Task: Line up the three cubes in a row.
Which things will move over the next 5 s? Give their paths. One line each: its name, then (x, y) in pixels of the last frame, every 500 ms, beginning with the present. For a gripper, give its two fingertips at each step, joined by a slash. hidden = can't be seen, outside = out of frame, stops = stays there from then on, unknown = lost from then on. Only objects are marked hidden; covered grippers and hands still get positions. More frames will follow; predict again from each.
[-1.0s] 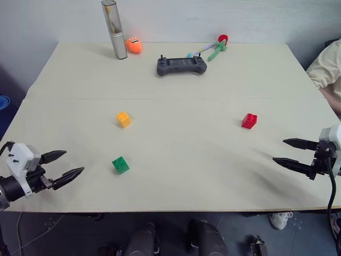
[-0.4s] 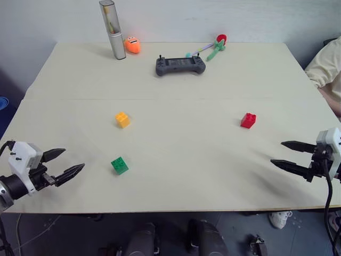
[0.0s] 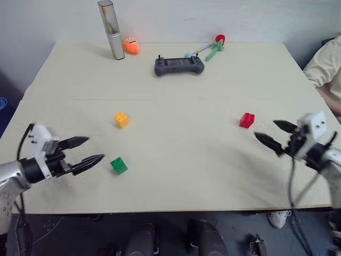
red cube: (247, 120) (246, 120) (245, 120) (218, 126) (200, 171) (197, 173) stops
green cube: (119, 166) (117, 166) (115, 167) (116, 167) (117, 167) (119, 165) (121, 165) (122, 164) (134, 164) (148, 165) (160, 166)
left gripper: (90, 138)/(104, 155) (127, 137)/(134, 163) (133, 134)/(140, 162) (139, 141)/(142, 170) (142, 155)/(141, 186) (136, 155)/(137, 181) (128, 155)/(132, 175) (119, 155)/(128, 170) (134, 157)/(138, 172) (150, 158)/(150, 176) (157, 154)/(156, 179)
right gripper: (273, 121)/(254, 133) (254, 114)/(241, 115) (244, 114)/(236, 118) (217, 123)/(209, 130) (192, 166)/(193, 180) (195, 159)/(197, 178) (202, 148)/(205, 174) (209, 138)/(214, 171) (211, 142)/(214, 174) (213, 146)/(214, 178) (214, 148)/(214, 180)

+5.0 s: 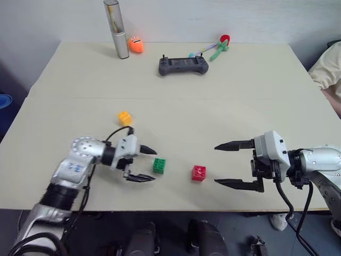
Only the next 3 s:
yellow cube: (126, 118) (126, 118) (126, 118) (126, 119) (127, 155) (126, 159) (124, 163)
left gripper: (157, 154)/(156, 179) (146, 140)/(148, 159) (135, 126)/(140, 139) (127, 117)/(133, 125) (129, 149)/(131, 164) (128, 153)/(129, 167) (128, 155)/(127, 172)
right gripper: (214, 148)/(214, 180) (213, 147)/(213, 179) (212, 146)/(211, 178) (211, 146)/(210, 177) (214, 157)/(215, 189) (221, 151)/(221, 181) (223, 153)/(224, 183)

